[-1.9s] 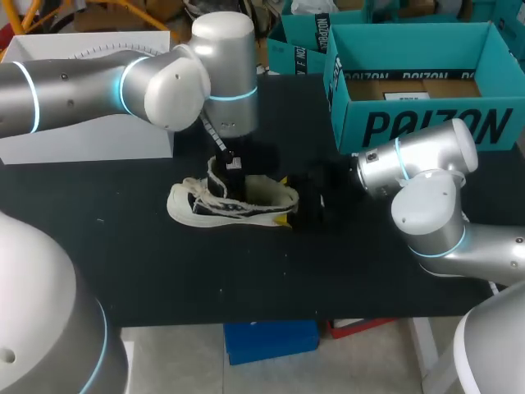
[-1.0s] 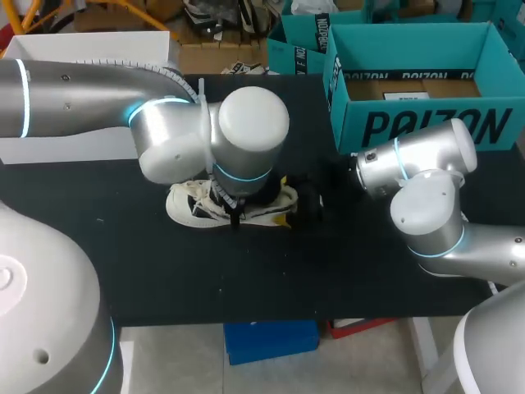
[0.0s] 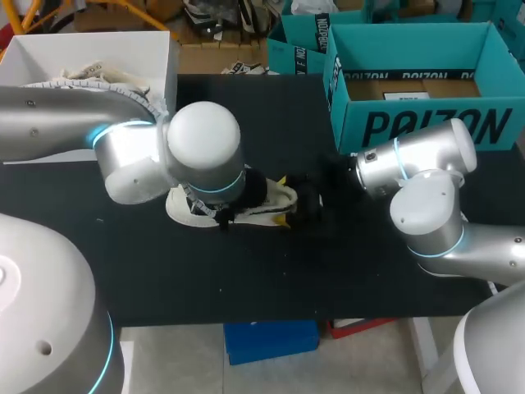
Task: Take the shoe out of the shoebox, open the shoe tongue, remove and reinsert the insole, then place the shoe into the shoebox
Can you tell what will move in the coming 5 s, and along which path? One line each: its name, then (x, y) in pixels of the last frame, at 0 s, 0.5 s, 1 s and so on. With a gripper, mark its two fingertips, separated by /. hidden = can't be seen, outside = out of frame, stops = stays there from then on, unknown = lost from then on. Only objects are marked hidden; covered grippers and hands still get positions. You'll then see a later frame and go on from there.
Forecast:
blue and white insole: hidden hidden (234, 205) (234, 203) (236, 201) (242, 200) (248, 200) (253, 200) (255, 200) (259, 193) (270, 169)
robot's left gripper: (229, 211)/(229, 213) (233, 215)/(233, 217) (234, 209)/(234, 211) (233, 206)/(233, 207) (229, 201)/(229, 202) (241, 202)/(241, 203) (263, 190)/(261, 209) (279, 196)/(277, 209) (281, 200)/(281, 202) (276, 193)/(275, 195) (284, 160)/(282, 162)

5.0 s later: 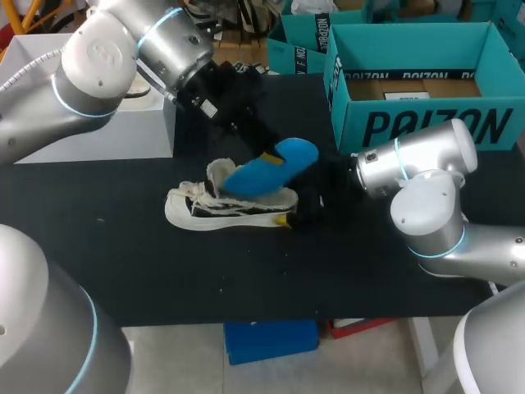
blue and white insole: (270, 169) (281, 166) (269, 145) (265, 136) (260, 127) (262, 112) (265, 95) (270, 89) stops
robot's left gripper: (284, 160)/(282, 162) (285, 154)/(283, 155) (270, 126)/(268, 127) (257, 104)/(256, 106) (254, 97)/(253, 98) (253, 89)/(252, 91) (255, 62)/(254, 63) (262, 58)/(261, 60) stops
robot's right gripper: (272, 220)/(273, 194) (272, 220)/(273, 194) (272, 220)/(273, 194) (272, 220)/(273, 194) (272, 220)/(273, 194) (272, 220)/(273, 194) (272, 220)/(273, 194) (272, 220)/(273, 194) (277, 222)/(278, 191) (293, 216)/(292, 185) (297, 205)/(293, 173)

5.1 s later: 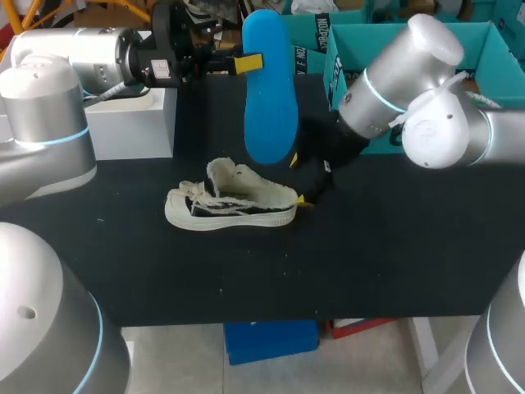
robot's right gripper: (296, 203)/(292, 172) (293, 197)/(289, 166) (287, 194)/(285, 164) (283, 192)/(281, 162) (282, 192)/(281, 161) (286, 195)/(287, 163) (288, 199)/(289, 167) (289, 203)/(289, 172) (289, 209)/(289, 178) (294, 212)/(293, 180) (295, 202)/(292, 171)

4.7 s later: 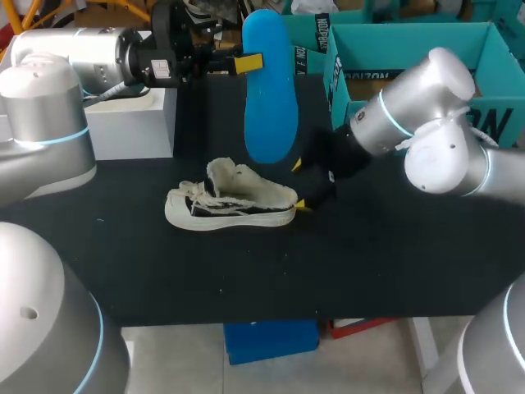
black and white canvas shoe: (230, 201) (230, 201) (230, 201) (230, 201) (230, 201) (230, 201) (230, 200) (231, 198) (235, 190) (245, 173) (254, 156)
robot's right gripper: (296, 207)/(294, 176) (293, 200)/(290, 169) (287, 198)/(283, 167) (277, 196)/(273, 165) (270, 195)/(265, 164) (261, 192)/(256, 163) (252, 190)/(246, 162) (248, 192)/(244, 174) (245, 183)/(245, 182) (248, 171)/(248, 171) (271, 150)/(272, 150)

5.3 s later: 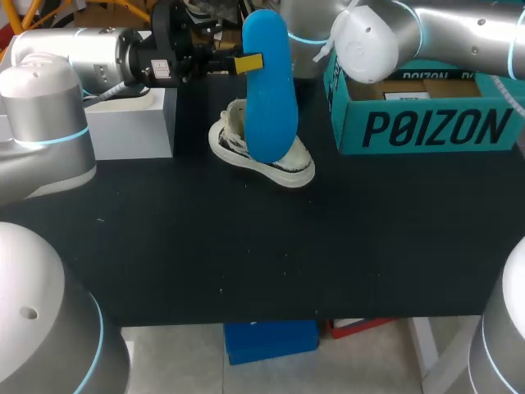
black and white canvas shoe: (260, 145) (267, 148) (271, 153) (270, 163) (269, 172) (268, 176) stops
robot's right gripper: (280, 141)/(281, 141) (290, 148)/(291, 148) (288, 154)/(288, 154) (290, 170)/(291, 170) (287, 183)/(287, 183) (276, 182)/(300, 183) (283, 173)/(320, 173) (299, 163)/(330, 167) (306, 163)/(331, 169) (315, 137)/(332, 150) (320, 121)/(327, 141)

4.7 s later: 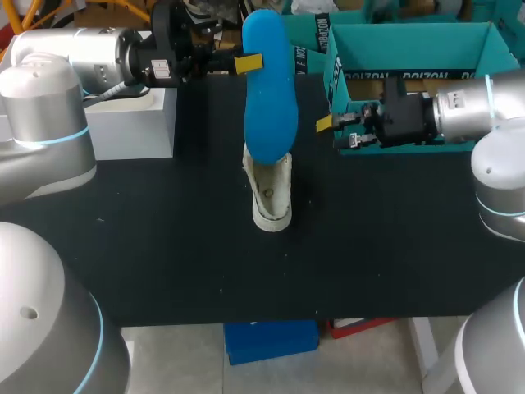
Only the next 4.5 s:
blue and white insole: (270, 89) (272, 102) (274, 115) (274, 130) (267, 154) (260, 177) (259, 183) (260, 178) (263, 173) (267, 165)
robot's left gripper: (262, 58)/(262, 59) (264, 61)/(263, 62) (274, 105)/(273, 108) (271, 127)/(271, 130) (273, 131)/(273, 134) (264, 189)/(264, 192) (249, 234)/(249, 235) (255, 229)/(255, 230) (264, 197)/(263, 199) (268, 194)/(267, 195)

